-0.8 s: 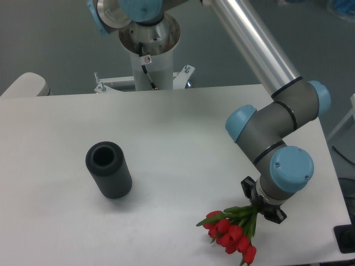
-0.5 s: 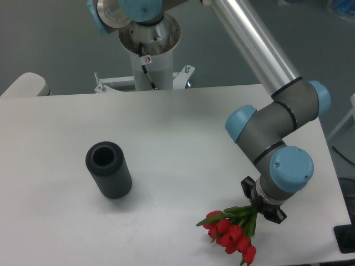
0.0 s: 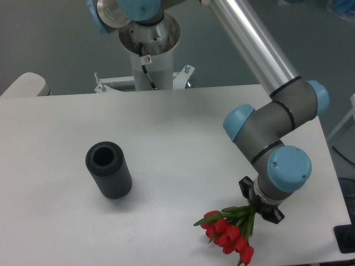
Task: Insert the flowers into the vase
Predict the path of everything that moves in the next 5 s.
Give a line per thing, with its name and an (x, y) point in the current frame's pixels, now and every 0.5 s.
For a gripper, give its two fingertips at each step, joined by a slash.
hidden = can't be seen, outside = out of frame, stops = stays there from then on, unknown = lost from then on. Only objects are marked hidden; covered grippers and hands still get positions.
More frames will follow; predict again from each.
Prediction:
red tulip bouquet: (239, 224) (227, 220) (205, 221) (163, 204) (121, 177) (99, 154) (89, 135) (87, 124) (88, 122) (90, 127) (93, 136)
gripper: (252, 208)/(252, 208) (240, 205)/(240, 205) (217, 209)/(217, 209) (165, 202)/(165, 202) (125, 182)/(125, 182) (91, 165)/(91, 165) (81, 147)/(81, 147) (79, 141)/(79, 141) (85, 141)/(85, 141) (85, 143)/(85, 143) (95, 152)/(94, 150)

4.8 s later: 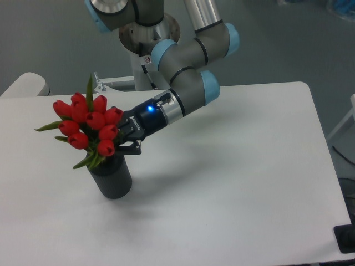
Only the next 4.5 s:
red tulip bouquet: (94, 134) (91, 140) (88, 146) (86, 151) stops
gripper: (92, 150)/(91, 149) (100, 159)/(95, 150) (127, 168)/(109, 140) (160, 165)/(137, 138) (193, 170)/(164, 143) (232, 184)/(202, 164) (233, 204)/(205, 183) (243, 216)/(217, 194) (258, 212)/(240, 186) (262, 210)/(244, 184)

